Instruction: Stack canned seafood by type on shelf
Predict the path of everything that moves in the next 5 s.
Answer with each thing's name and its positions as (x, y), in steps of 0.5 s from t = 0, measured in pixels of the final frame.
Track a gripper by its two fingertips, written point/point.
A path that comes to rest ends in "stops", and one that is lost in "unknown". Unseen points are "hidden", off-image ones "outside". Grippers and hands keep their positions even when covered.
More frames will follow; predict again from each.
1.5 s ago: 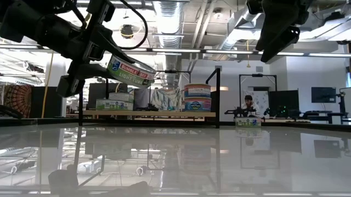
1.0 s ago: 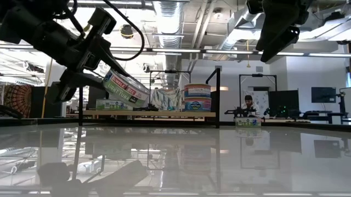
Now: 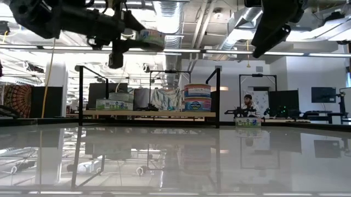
green Bumble Bee tuna can: (150, 41) (137, 60) (124, 79) (120, 82) (117, 86) (114, 89) stops
robot's left gripper: (149, 43)/(149, 33) (148, 50)/(150, 40) (121, 81)/(123, 71) (107, 83)/(107, 74) (109, 84)/(108, 74) (115, 92)/(115, 82) (115, 93)/(115, 81) (119, 87)/(116, 72) (116, 85)/(112, 70) (109, 88)/(107, 72) (107, 87)/(103, 71)
robot's right gripper: (253, 46)/(254, 57) (249, 49)/(248, 58) (226, 38)/(223, 50) (197, 59)/(199, 68) (197, 68)/(200, 77) (203, 72)/(205, 81) (208, 76)/(209, 84) (209, 76)/(209, 84) (209, 76)/(210, 84) (209, 76)/(210, 84) (213, 78)/(213, 86)

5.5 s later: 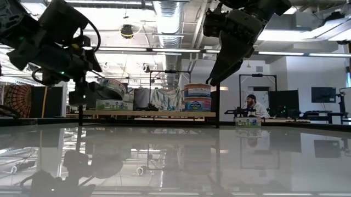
green Bumble Bee tuna can: (111, 89) (111, 91) (114, 93) (119, 96) (140, 123) (140, 123) (140, 123) (140, 123) (140, 123) (137, 123) (131, 123)
robot's left gripper: (102, 87)/(102, 71) (103, 96)/(106, 80) (105, 95)/(107, 80) (104, 91)/(105, 75) (108, 84)/(114, 66) (115, 88)/(124, 68) (114, 90)/(123, 72) (104, 95)/(111, 76) (92, 95)/(99, 76) (85, 104)/(93, 86) (83, 105)/(91, 87)
robot's right gripper: (212, 77)/(212, 85) (208, 74)/(209, 83) (209, 74)/(210, 84) (209, 74)/(210, 83) (209, 74)/(210, 83) (206, 70)/(208, 81) (192, 58)/(200, 75) (164, 100)/(185, 116) (151, 111)/(167, 121) (154, 111)/(157, 113) (148, 113)/(150, 116)

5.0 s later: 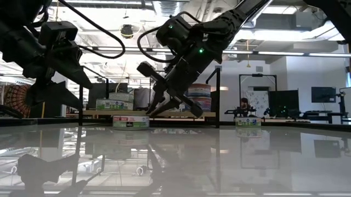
green Bumble Bee tuna can: (131, 123) (130, 123) (128, 123) (127, 123) (127, 123) (127, 123) (127, 123) (120, 123) (115, 123) (122, 123) (138, 125)
robot's right gripper: (148, 113)/(150, 116) (145, 112)/(148, 114) (143, 111)/(146, 113) (144, 112)/(146, 114) (145, 112)/(147, 115) (143, 111)/(148, 115) (139, 107)/(150, 117) (138, 118)/(146, 126) (132, 112)/(139, 120) (131, 117)/(139, 125) (148, 120)/(157, 126)

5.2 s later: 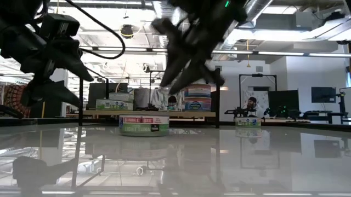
green Bumble Bee tuna can: (144, 125) (144, 125) (144, 125) (142, 125) (136, 125) (128, 125) (126, 125) (126, 125) (128, 124) (130, 123) (133, 121)
robot's left gripper: (82, 101)/(92, 80) (84, 103)/(96, 81) (96, 112)/(109, 93) (96, 112)/(109, 92) (96, 112)/(109, 92) (95, 113)/(108, 94) (94, 113)/(107, 95) (97, 111)/(110, 91) (104, 116)/(118, 94) (109, 124)/(124, 100) (109, 117)/(123, 92)
robot's right gripper: (161, 92)/(169, 98) (232, 93)/(239, 96) (177, 90)/(184, 99) (163, 110)/(172, 118) (161, 109)/(170, 117) (156, 116)/(165, 124) (151, 113)/(160, 121) (148, 110)/(156, 118) (151, 114)/(160, 122) (152, 117)/(161, 125) (158, 122)/(160, 123)

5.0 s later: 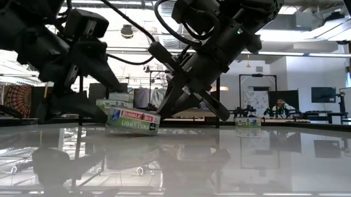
green Bumble Bee tuna can: (133, 121) (131, 117) (131, 114) (130, 114) (130, 115) (130, 115) (130, 114) (129, 114) (129, 114) (122, 101) (108, 80)
robot's left gripper: (109, 117)/(123, 92) (92, 121)/(111, 99) (108, 119)/(126, 95) (109, 121)/(128, 96) (116, 132)/(136, 105) (114, 131)/(134, 105) (121, 122)/(131, 109) (121, 122)/(131, 109) (120, 123)/(130, 109) (124, 103)/(132, 92) (107, 81)/(112, 71)
robot's right gripper: (158, 122)/(160, 123) (159, 123)/(160, 124) (157, 122)/(158, 123) (156, 122)/(157, 122) (154, 120)/(156, 121) (154, 120)/(156, 121) (155, 120)/(156, 121) (154, 119)/(156, 120) (151, 117)/(161, 125) (191, 101)/(207, 110) (254, 109)/(264, 107)

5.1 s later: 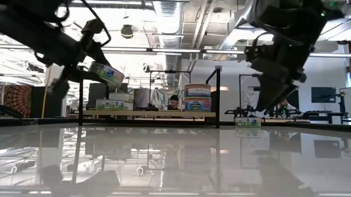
green Bumble Bee tuna can: (106, 76) (113, 76) (113, 81) (113, 85) (112, 89) (112, 89) (112, 89) (111, 89) (110, 90) (110, 92) (111, 95)
robot's left gripper: (109, 79)/(113, 70) (116, 80)/(119, 72) (116, 83)/(118, 74) (111, 87)/(114, 77) (115, 91)/(118, 77) (112, 90)/(115, 76) (112, 90)/(116, 76) (108, 87)/(113, 74) (105, 91)/(112, 78) (102, 92)/(109, 79) (102, 92)/(110, 80)
robot's right gripper: (258, 110)/(267, 109) (247, 103)/(253, 104) (248, 104)/(253, 104) (252, 106)/(256, 106) (252, 106)/(256, 106) (251, 105)/(256, 106) (251, 105)/(255, 106) (251, 105)/(255, 106) (244, 100)/(250, 103) (246, 99)/(252, 103) (250, 98)/(255, 103)

